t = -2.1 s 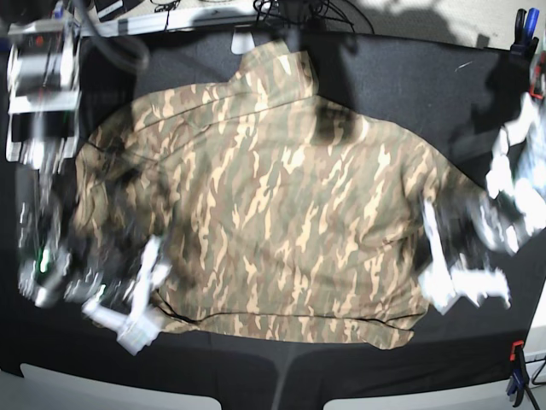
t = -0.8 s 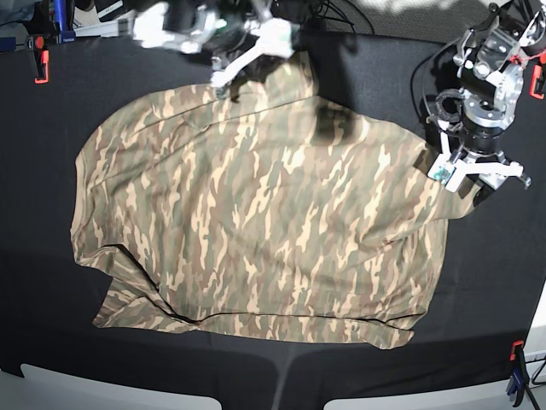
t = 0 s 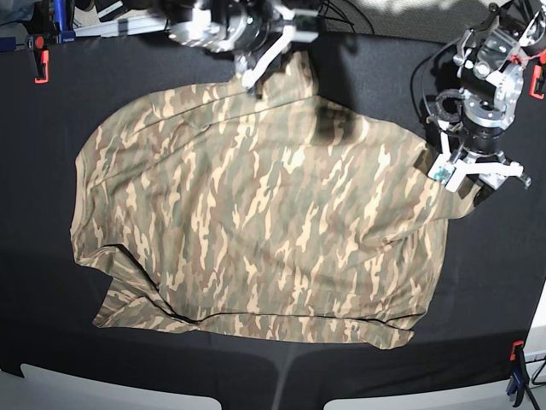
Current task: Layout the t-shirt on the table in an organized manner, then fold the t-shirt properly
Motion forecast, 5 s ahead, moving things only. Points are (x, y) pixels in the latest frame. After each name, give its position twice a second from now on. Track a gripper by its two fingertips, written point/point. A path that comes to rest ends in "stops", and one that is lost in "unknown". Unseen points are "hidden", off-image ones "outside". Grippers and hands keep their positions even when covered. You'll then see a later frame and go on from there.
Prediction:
camouflage t-shirt: (261, 214) (261, 214) (261, 214) (261, 214) (261, 214) (261, 214) (261, 214) (261, 214) (259, 220) (260, 231) (263, 235)
robot's left gripper: (474, 203)/(455, 190) (474, 203)/(456, 190) (473, 204)/(454, 191) (473, 204)/(454, 191) (473, 204)/(454, 191) (472, 204)/(454, 191) (467, 203)/(448, 190) (467, 203)/(448, 190) (467, 203)/(449, 190) (467, 203)/(449, 190) (441, 162)/(429, 144)
robot's right gripper: (289, 43)/(289, 61) (305, 55)/(304, 61) (309, 67)/(309, 68) (268, 97)/(268, 97) (261, 73)/(258, 88) (285, 55)/(282, 74) (306, 74)/(305, 80) (296, 101)/(295, 102) (183, 125)/(182, 126) (68, 178)/(68, 179) (64, 189)/(64, 189)

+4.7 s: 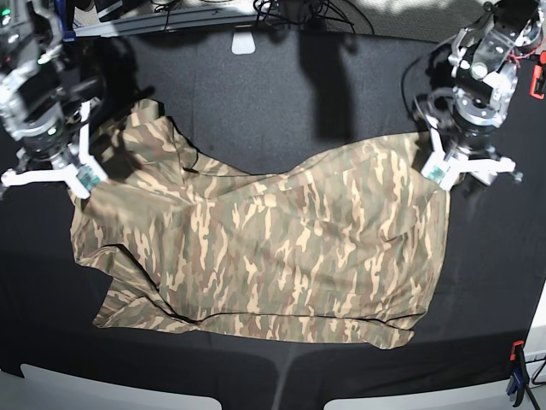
robot's left gripper: (456, 192)/(437, 178) (452, 161)/(441, 143) (455, 143)/(448, 125) (448, 150)/(440, 134) (440, 165)/(434, 156) (457, 170)/(457, 170) (484, 191)/(474, 179) (488, 180)/(481, 170) (473, 186)/(465, 174) (459, 169)/(455, 155) (459, 171)/(456, 157)
robot's right gripper: (63, 188)/(63, 188) (65, 190)/(65, 190) (65, 190)/(65, 190) (68, 189)/(67, 189) (68, 189)/(67, 189) (71, 187)/(71, 187) stops

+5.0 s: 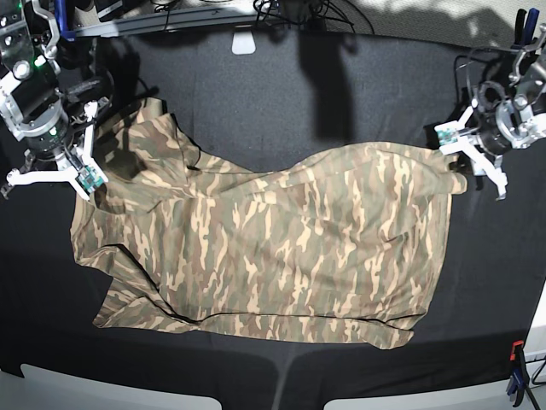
robot's left gripper: (459, 171)/(456, 157) (445, 168)/(441, 154) (448, 175)/(442, 163) (456, 200)/(456, 200) (470, 199)/(470, 198) (441, 213)/(441, 213) (409, 235)/(409, 235) (457, 258)/(457, 258) (426, 208)/(425, 207) (440, 168)/(440, 168) (441, 132)/(441, 132)

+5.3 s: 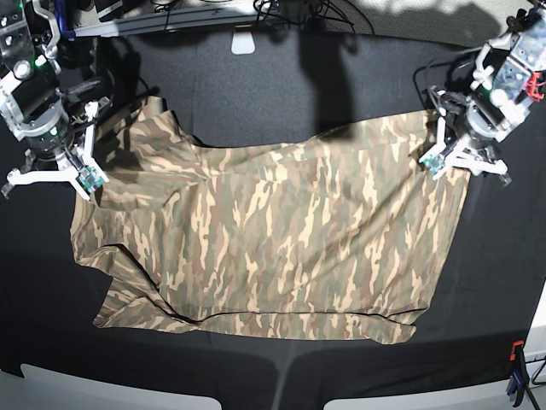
camouflage t-shirt: (271, 223) (273, 222) (273, 222) (273, 221) (273, 219) (273, 211) (272, 202) (272, 193) stops
robot's left gripper: (456, 164)/(445, 150) (458, 111)/(457, 108) (467, 115)/(459, 94) (470, 116)/(468, 111) (477, 121)/(477, 120) (489, 123)/(488, 122) (492, 122)/(491, 121) (499, 101)/(499, 100) stops
robot's right gripper: (75, 186)/(74, 187) (75, 186)/(74, 187) (75, 186)/(75, 187) (75, 186)/(75, 187) (91, 179)/(90, 179) (115, 110)/(115, 111) (126, 26)/(126, 26) outside (127, 41)/(109, 50) (132, 53)/(114, 60) (129, 57)/(128, 57)

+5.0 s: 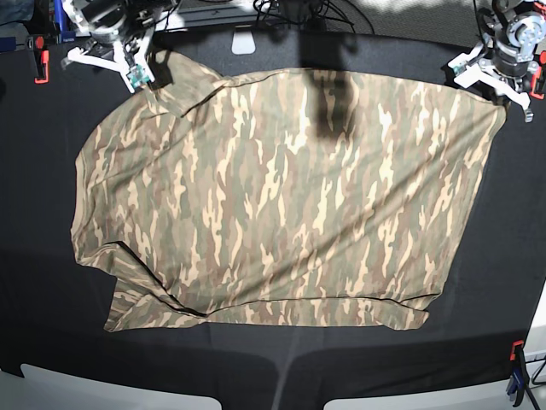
camouflage t-shirt: (272, 191) (272, 191) (272, 191) (272, 191) (270, 181) (267, 168) (266, 172) (262, 188) (259, 203) (258, 210) (258, 214)
robot's left gripper: (500, 104)/(499, 103) (500, 104)/(499, 103) (499, 104)/(499, 103) (500, 104)/(499, 103) (499, 104)/(499, 103) (503, 102)/(502, 101) (490, 124)/(490, 123) (472, 192)/(471, 191) (483, 195)/(483, 194) (480, 203)/(480, 202) (464, 199)/(464, 199)
robot's right gripper: (129, 57)/(128, 57) (143, 52)/(137, 56) (150, 50)/(131, 58) (133, 59)/(132, 59) (129, 23)/(128, 24) outside (99, 50)/(98, 51) (114, 155)/(113, 156) (104, 198)/(103, 199) (99, 214)/(98, 215) (103, 238)/(102, 238)

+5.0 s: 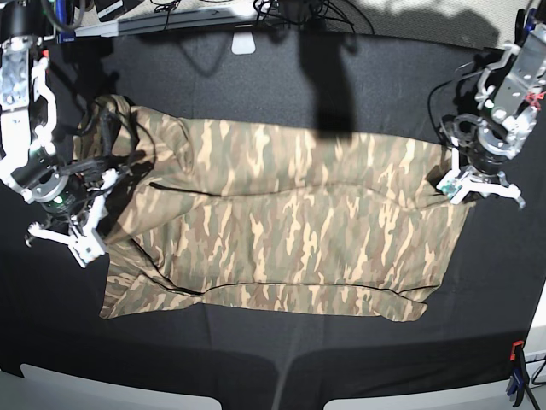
robot's left gripper: (464, 199)/(464, 199) (451, 233)/(451, 232) (462, 211)/(462, 211) (453, 233)/(452, 233) (454, 251)/(454, 250) (468, 249)/(450, 235) (433, 234)/(413, 221) (429, 230)/(409, 217) stops
robot's right gripper: (103, 238)/(102, 238) (104, 233)/(104, 234) (84, 238)/(84, 239) (88, 238)/(87, 239) (87, 236)/(86, 236) (94, 228)/(68, 240) (163, 109)/(147, 131) (141, 88)/(128, 108) (140, 121)/(127, 141) (131, 130)/(118, 150) (125, 106)/(113, 127)

